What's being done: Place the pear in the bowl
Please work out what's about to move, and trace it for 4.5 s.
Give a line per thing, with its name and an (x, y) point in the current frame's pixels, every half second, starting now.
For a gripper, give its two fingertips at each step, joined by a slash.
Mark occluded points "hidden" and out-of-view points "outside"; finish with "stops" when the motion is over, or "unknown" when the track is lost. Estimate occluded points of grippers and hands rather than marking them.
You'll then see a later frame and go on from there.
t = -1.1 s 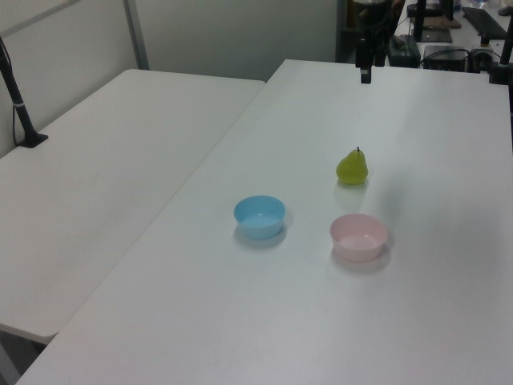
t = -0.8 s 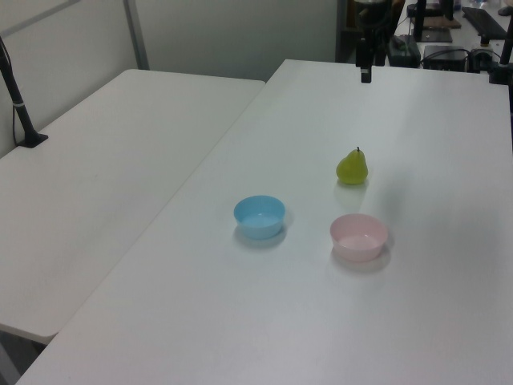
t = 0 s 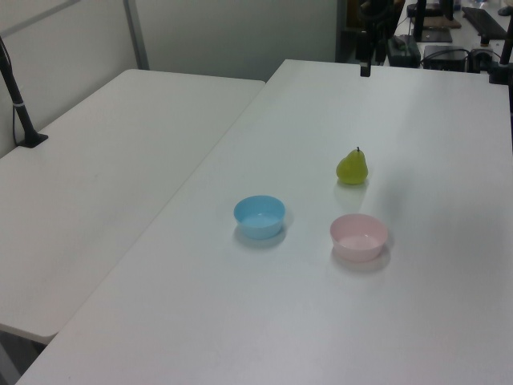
green pear: (353, 168) (353, 168) (353, 168) (352, 169) (349, 146) (345, 126) (344, 156) (351, 201) (357, 223) (360, 229)
gripper: (379, 64)/(365, 78) (370, 102)/(363, 116) (360, 144)/(355, 161) (357, 165)/(354, 182) (352, 151)/(350, 164) (352, 109)/(348, 121) (347, 152)/(346, 167) (356, 202)/(357, 220) (359, 214)/(360, 235) (352, 194)/(352, 221)

